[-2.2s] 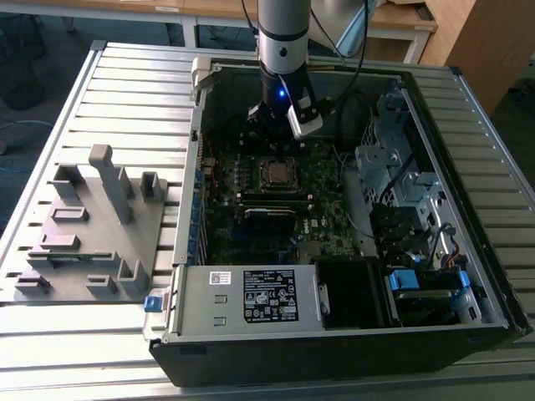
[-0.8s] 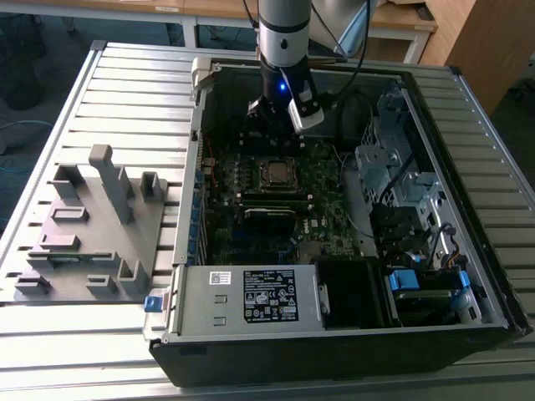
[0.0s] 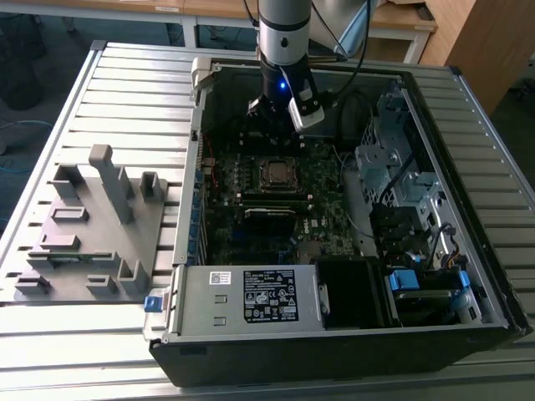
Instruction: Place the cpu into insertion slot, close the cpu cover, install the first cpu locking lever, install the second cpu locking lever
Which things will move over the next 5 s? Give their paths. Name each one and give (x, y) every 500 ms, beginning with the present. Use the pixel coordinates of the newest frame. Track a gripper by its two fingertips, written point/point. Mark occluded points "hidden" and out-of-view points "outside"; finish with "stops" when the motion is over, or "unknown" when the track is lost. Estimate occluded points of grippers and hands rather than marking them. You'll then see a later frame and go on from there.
black robot gripper: (278, 155)/(282, 155) (278, 156)/(282, 156) (278, 157)/(283, 157) (278, 159)/(283, 159) (279, 161)/(283, 161) (279, 162)/(283, 162) stops

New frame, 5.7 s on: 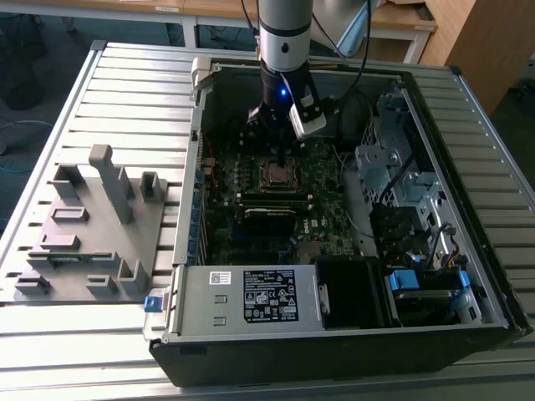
black robot gripper: (279, 168)/(283, 168) (279, 170)/(284, 170) (280, 172)/(284, 172) (280, 175)/(284, 175) (279, 177)/(283, 177) (277, 180)/(281, 180) (275, 181)/(279, 181) stops

